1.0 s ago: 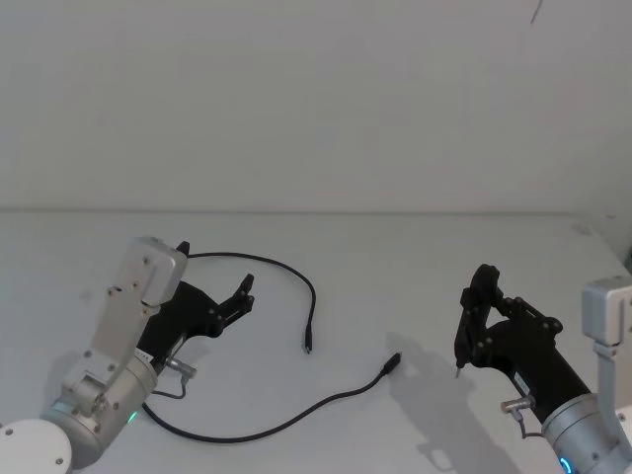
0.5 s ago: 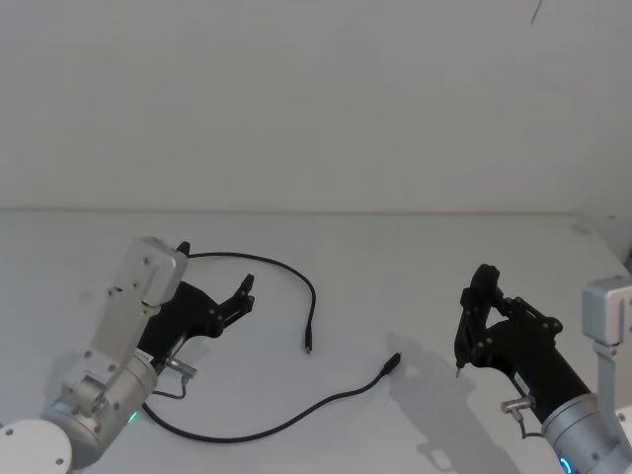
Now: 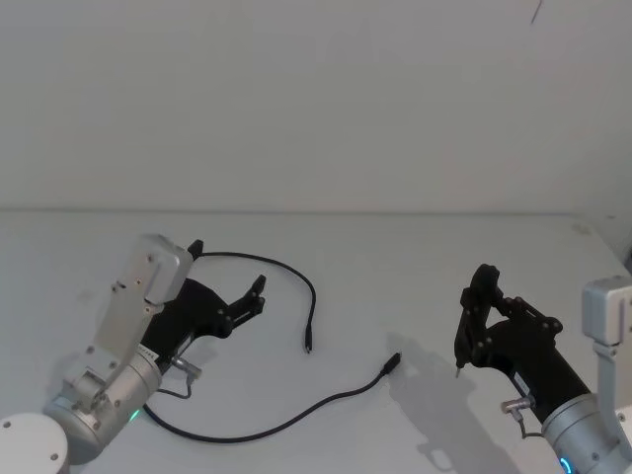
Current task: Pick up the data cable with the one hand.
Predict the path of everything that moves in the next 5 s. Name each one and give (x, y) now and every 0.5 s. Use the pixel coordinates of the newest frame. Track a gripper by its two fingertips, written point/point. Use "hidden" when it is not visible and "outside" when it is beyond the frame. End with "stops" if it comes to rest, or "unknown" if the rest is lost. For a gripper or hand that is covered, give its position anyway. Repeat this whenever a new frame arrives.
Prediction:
black data cable: (235, 346) (235, 346) (235, 346) (235, 346) (235, 346) (235, 346) (235, 343) (233, 337) (231, 332) stops
left gripper: (199, 241)/(263, 276) (243, 261)/(299, 304) (277, 303)/(324, 356) (292, 341)/(332, 399) (307, 362)/(343, 415) (323, 381)/(347, 416) (329, 387)/(338, 402) (328, 372)/(332, 380) (327, 356)/(331, 364) stops
right gripper: (483, 267)/(495, 270) (483, 267)/(495, 270) (483, 267)/(495, 270) (483, 267)/(495, 270) (483, 267)/(495, 270) (483, 265)/(495, 268) (483, 263)/(495, 266) (483, 262)/(495, 265) (487, 250)/(499, 253) (488, 226)/(500, 229) (479, 212)/(491, 216)

